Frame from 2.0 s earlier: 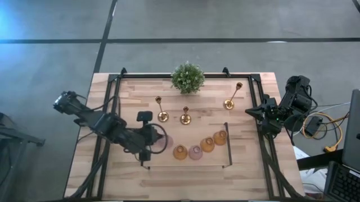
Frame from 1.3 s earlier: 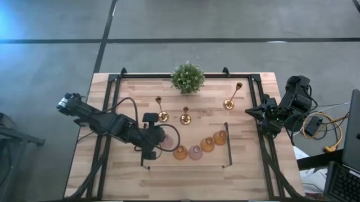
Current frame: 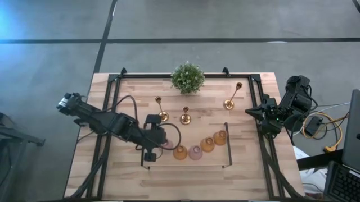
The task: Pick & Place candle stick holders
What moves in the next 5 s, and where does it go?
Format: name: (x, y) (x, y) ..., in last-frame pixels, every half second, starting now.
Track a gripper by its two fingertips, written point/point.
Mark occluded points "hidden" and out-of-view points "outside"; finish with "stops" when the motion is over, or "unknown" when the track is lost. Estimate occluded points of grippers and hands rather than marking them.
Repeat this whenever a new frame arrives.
robot's left gripper: (166, 141)/(166, 141) (163, 124)/(163, 124) (153, 95)/(153, 95) (152, 90)/(152, 90) (151, 87)/(151, 87) (153, 102)/(153, 102) (155, 106)/(154, 108) (158, 103)/(157, 108) (162, 104)/(160, 108) (162, 105)/(161, 108) (163, 103)/(163, 104)

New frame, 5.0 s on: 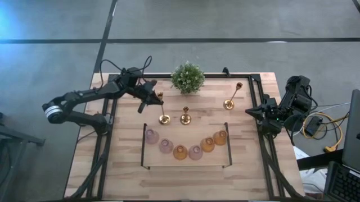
medium gold candlestick holder: (163, 110) (164, 97) (163, 102) (163, 120) (164, 123) stops
robot's left gripper: (163, 103)/(163, 104) (164, 91)/(163, 92) (162, 94)/(162, 95) (163, 115)/(162, 116) (165, 118)/(164, 119) (166, 121)/(165, 121) (165, 122)/(164, 122) (165, 121)/(164, 122) (168, 117)/(165, 121) (167, 118)/(164, 122) (164, 117)/(160, 123)

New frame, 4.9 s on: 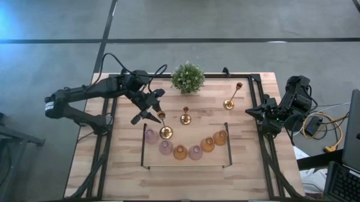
robot's left gripper: (164, 118)/(161, 122) (158, 114)/(154, 121) (157, 92)/(156, 99) (165, 87)/(164, 91) (174, 99)/(172, 103) (181, 106)/(178, 110) (186, 111)/(183, 115) (188, 115)/(185, 118) (187, 118)/(187, 118) (187, 115)/(186, 116) (186, 109)/(185, 110)

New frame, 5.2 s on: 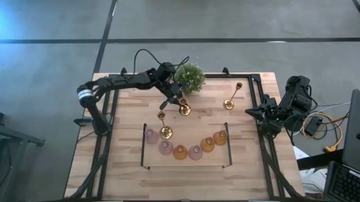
short gold candlestick holder: (184, 107) (184, 103) (183, 109) (183, 115) (183, 121) (183, 124) (183, 127) stops
robot's left gripper: (187, 106)/(186, 107) (184, 102)/(183, 103) (184, 106)/(182, 106) (184, 113)/(182, 114) (185, 121)/(184, 122) (185, 124)/(183, 125) (185, 127)/(184, 128) (185, 128)/(184, 129) (186, 128)/(184, 130) stops

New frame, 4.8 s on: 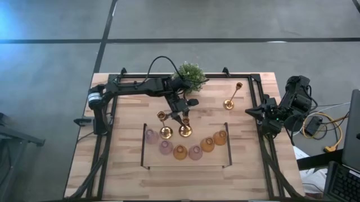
robot's left gripper: (189, 127)/(186, 129) (189, 128)/(186, 130) (191, 127)/(184, 131) (191, 124)/(185, 128) (187, 124)/(181, 127) (186, 116)/(181, 120) (179, 101)/(175, 105) (164, 92)/(164, 92) (154, 94)/(154, 94) (149, 99)/(149, 99) (149, 99)/(149, 99)

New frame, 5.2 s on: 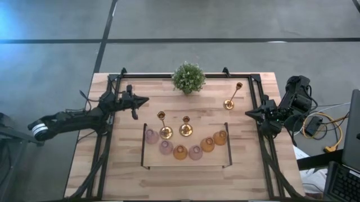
tall gold candlestick holder: (232, 97) (232, 97) (232, 97) (232, 97) (232, 97) (232, 97) (232, 97) (232, 97) (232, 97) (233, 92) (233, 84)
robot's right gripper: (245, 114)/(245, 114) (250, 97)/(250, 97) (247, 96)/(247, 96) (240, 99)/(240, 99) (238, 101)/(241, 100) (238, 97)/(243, 96) (237, 96)/(241, 94) (234, 94)/(238, 92) (232, 93)/(237, 91) (233, 90)/(234, 90) (232, 78)/(232, 78)

